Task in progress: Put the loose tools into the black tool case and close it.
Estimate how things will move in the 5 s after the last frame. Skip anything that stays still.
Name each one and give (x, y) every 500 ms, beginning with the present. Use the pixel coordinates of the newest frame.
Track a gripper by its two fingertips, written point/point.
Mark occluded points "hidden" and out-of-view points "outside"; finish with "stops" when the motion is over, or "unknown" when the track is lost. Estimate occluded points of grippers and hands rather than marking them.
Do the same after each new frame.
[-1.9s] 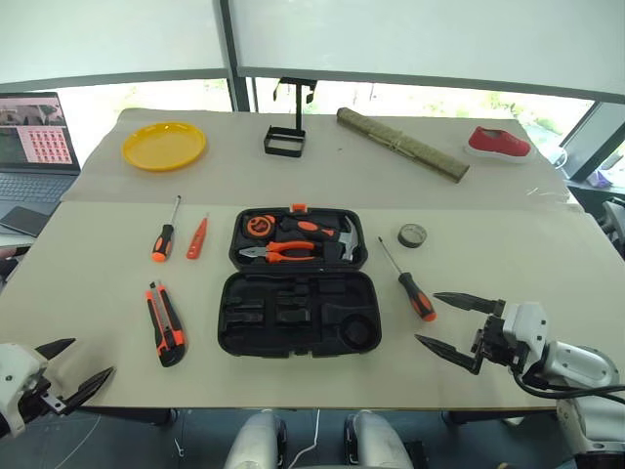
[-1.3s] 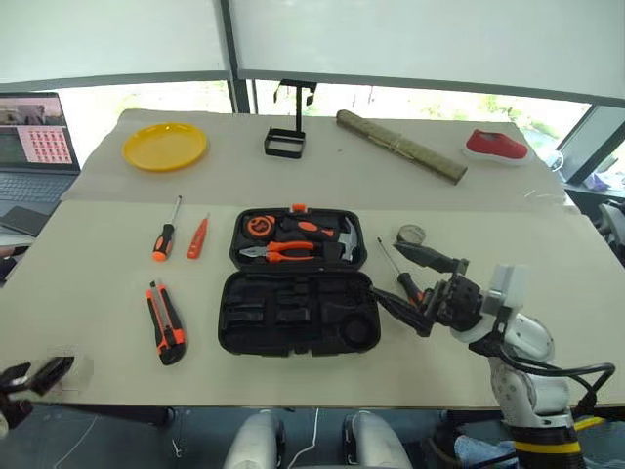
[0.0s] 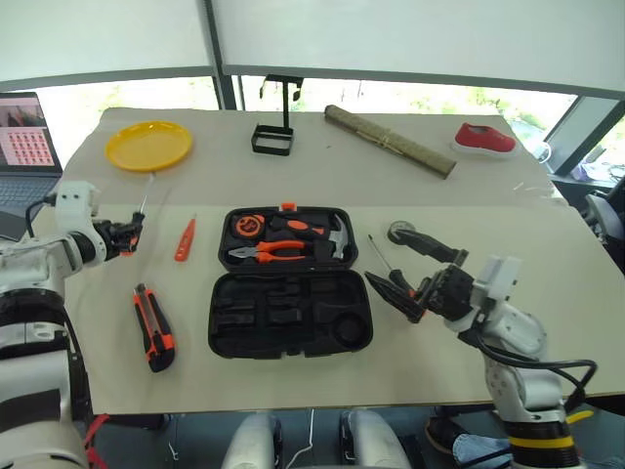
small black and orange screwdriver: (137, 221) (192, 244) (246, 268) (279, 280) stops
large black and orange screwdriver: (401, 283) (405, 284) (408, 284) (411, 284) (410, 284) (410, 284) (410, 284) (410, 284) (410, 284) (387, 283) (351, 281)
orange voltage tester pen: (186, 240) (190, 239) stops
orange and black utility knife: (154, 329) (158, 327) (163, 326) stops
left gripper: (133, 225)/(143, 229) (183, 245)/(189, 251) (233, 265)/(236, 274) (266, 273)/(265, 294) (282, 262)/(280, 271) (287, 269)/(286, 273) (259, 274)/(260, 292) (209, 278)/(215, 317) (219, 253)/(229, 301) (218, 259)/(227, 310) (203, 274)/(215, 324)
right gripper: (394, 230)/(364, 273) (403, 242)/(375, 285) (412, 254)/(386, 297) (416, 262)/(392, 304) (416, 267)/(392, 309) (417, 267)/(392, 308) (439, 289)/(412, 326) (477, 327)/(444, 356) (455, 281)/(421, 306) (416, 273)/(393, 292) (377, 272)/(366, 290)

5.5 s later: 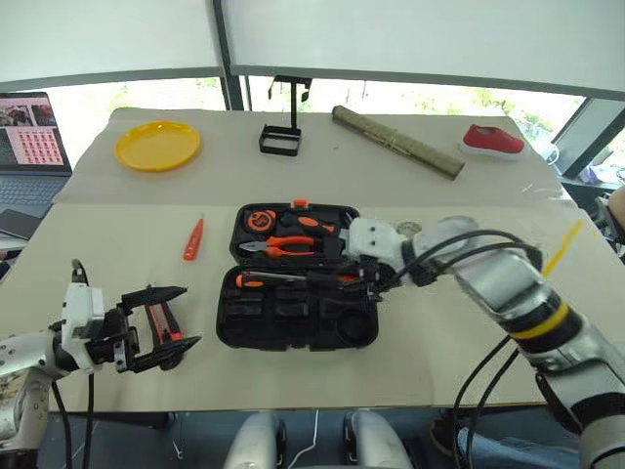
large black and orange screwdriver: (314, 278) (316, 288) (316, 293) (314, 294) (310, 295) (313, 296) (315, 296) stops
orange voltage tester pen: (193, 239) (191, 241) (188, 241) (186, 241) (184, 243) (188, 242) (189, 241) (190, 241) (191, 240) (191, 228) (194, 214)
left gripper: (188, 289)/(202, 337) (192, 291)/(205, 340) (193, 289)/(207, 338) (197, 290)/(212, 338) (201, 294)/(215, 340) (108, 298)/(144, 328) (119, 281)/(150, 301) (156, 259)/(176, 271) (193, 237)/(201, 241) (188, 227)/(196, 233) (188, 214)/(198, 220)
right gripper: (338, 272)/(340, 287) (338, 279)/(340, 296) (330, 272)/(338, 306) (314, 290)/(316, 296) (304, 290)/(307, 296) (347, 273)/(342, 302) (363, 257)/(351, 295) (372, 241)/(355, 285) (382, 226)/(358, 275) (389, 233)/(370, 283) (397, 238)/(379, 288)

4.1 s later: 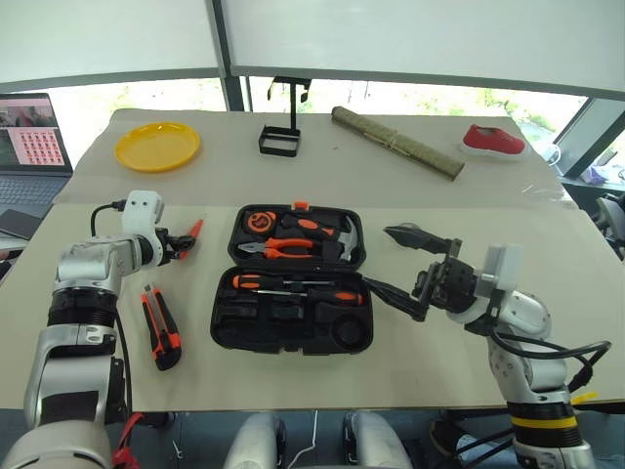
orange voltage tester pen: (189, 239) (192, 225) (194, 211) (249, 284) (259, 299) (260, 303) stops
left gripper: (187, 237)/(195, 242) (188, 224)/(197, 230) (188, 211)/(198, 218) (238, 277)/(236, 293) (248, 290)/(244, 307) (246, 295)/(242, 311) (250, 295)/(247, 310) (256, 293)/(256, 313) (270, 296)/(264, 302) (281, 289)/(273, 296) (277, 300)/(272, 306)
right gripper: (383, 229)/(362, 278) (391, 234)/(372, 284) (398, 239)/(381, 289) (390, 270)/(377, 320) (388, 280)/(375, 329) (389, 283)/(375, 330) (385, 282)/(371, 329) (382, 281)/(368, 327) (382, 285)/(370, 331) (382, 285)/(369, 329) (382, 279)/(367, 320)

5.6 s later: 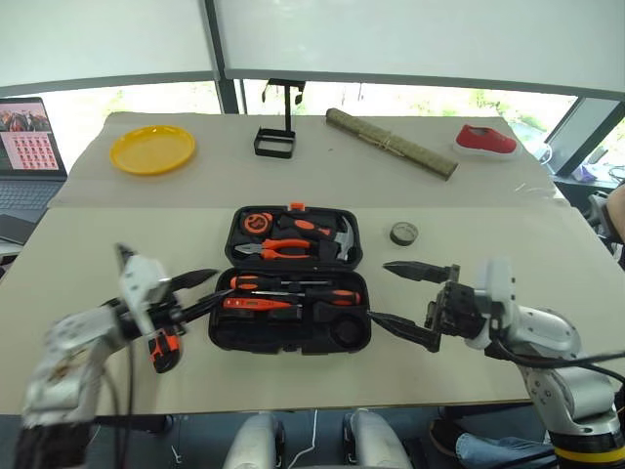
orange and black utility knife: (159, 331) (167, 326) (167, 326) (166, 326) (195, 325) (267, 327) (274, 328) (276, 330) (279, 332) stops
left gripper: (219, 271)/(234, 289) (52, 364)/(103, 372) (104, 336)/(153, 336) (152, 324)/(188, 318) (184, 324)/(200, 330) (254, 314)/(248, 348) (260, 317)/(262, 341) (270, 319)/(270, 337) (282, 323)/(279, 332) (289, 327)/(285, 331) (283, 315)/(282, 322)
right gripper: (382, 265)/(367, 312) (381, 285)/(375, 348) (376, 277)/(370, 340) (376, 269)/(367, 330) (383, 272)/(373, 332) (396, 279)/(384, 336) (396, 283)/(382, 340) (395, 281)/(381, 338) (394, 280)/(379, 336) (393, 279)/(378, 335) (408, 278)/(388, 331)

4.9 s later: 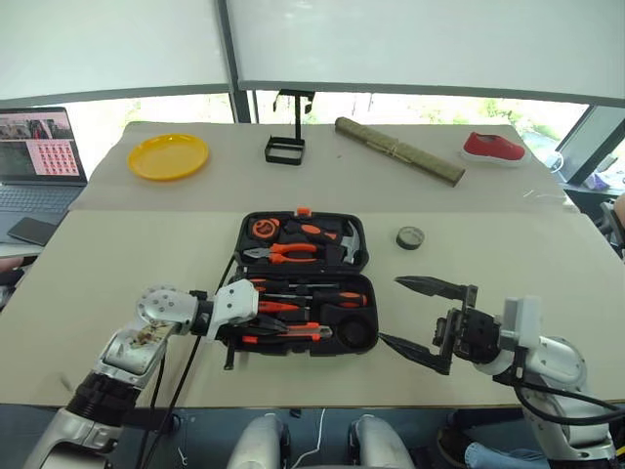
large black and orange screwdriver: (322, 298) (322, 298) (316, 298) (320, 300) (319, 300) (319, 299) (320, 298) (322, 299) (324, 300) (331, 301) (337, 300)
orange voltage tester pen: (267, 307) (267, 307) (260, 308) (262, 309) (260, 310) (260, 309) (263, 308) (264, 308) (266, 308) (273, 313) (279, 313)
orange and black utility knife: (281, 333) (281, 333) (275, 334) (278, 337) (276, 338) (276, 337) (278, 335) (280, 336) (281, 336) (290, 339) (298, 339)
roll of black tape: (410, 237) (410, 237) (402, 234) (409, 234) (398, 235) (368, 266) (355, 326) (357, 331) (357, 334) (367, 334) (375, 332)
black tool case: (300, 285) (300, 285) (293, 285) (296, 286) (295, 286) (294, 286) (296, 284) (298, 285) (300, 285) (308, 288) (313, 288)
left gripper: (290, 328)/(286, 332) (256, 262)/(268, 283) (212, 239)/(225, 279) (236, 245)/(249, 285) (239, 260)/(250, 306) (235, 287)/(239, 341) (229, 309)/(232, 365) (201, 279)/(212, 309) (186, 253)/(197, 258) (234, 270)/(238, 273) (243, 273)/(247, 276)
right gripper: (394, 278)/(378, 334) (461, 278)/(430, 319) (495, 260)/(458, 282) (424, 230)/(403, 255) (395, 231)/(385, 246) (367, 266)/(361, 277) (355, 330)/(352, 343) (364, 293)/(359, 304) (370, 260)/(367, 264) (363, 253)/(360, 256) (389, 269)/(386, 272)

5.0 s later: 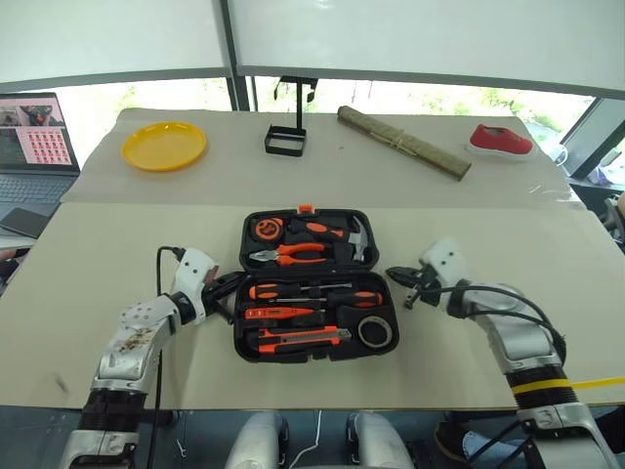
small black and orange screwdriver: (291, 289) (297, 297) (295, 300) (296, 301) (296, 300) (295, 301) (294, 303) (293, 305) hidden hidden hidden
large black and orange screwdriver: (337, 300) (343, 311) (341, 313) (342, 314) (342, 314) (341, 313) (340, 313) (339, 314) hidden hidden hidden
orange voltage tester pen: (279, 313) (284, 321) (281, 323) (282, 325) (282, 324) (282, 325) (282, 328) (281, 330) hidden hidden hidden
orange and black utility knife: (298, 339) (301, 350) (299, 353) (300, 354) (299, 353) (300, 354) (301, 356) (302, 358) hidden hidden hidden
roll of black tape: (375, 332) (381, 346) (378, 349) (380, 351) (380, 350) (379, 348) (380, 346) (382, 348) hidden hidden hidden
black tool case: (313, 288) (319, 296) (316, 299) (318, 300) (318, 299) (318, 300) (318, 300) (321, 319) (322, 327) (320, 330) (305, 297)
left gripper: (243, 273)/(247, 276) (252, 282)/(254, 286) (212, 283)/(229, 294) (238, 259)/(242, 267) (250, 259)/(251, 266) (246, 263)/(248, 271) (236, 271)/(239, 279) (230, 286)/(238, 302) (243, 264)/(249, 280) (254, 281)/(254, 289) (228, 295)/(228, 304)
right gripper: (389, 269)/(386, 272) (385, 284)/(383, 290) (406, 281)/(395, 293) (389, 260)/(387, 269) (376, 258)/(375, 266) (380, 259)/(377, 267) (391, 262)/(386, 269) (405, 293)/(396, 303) (420, 363)/(415, 370) (388, 383)/(385, 387) (358, 308)/(355, 312)

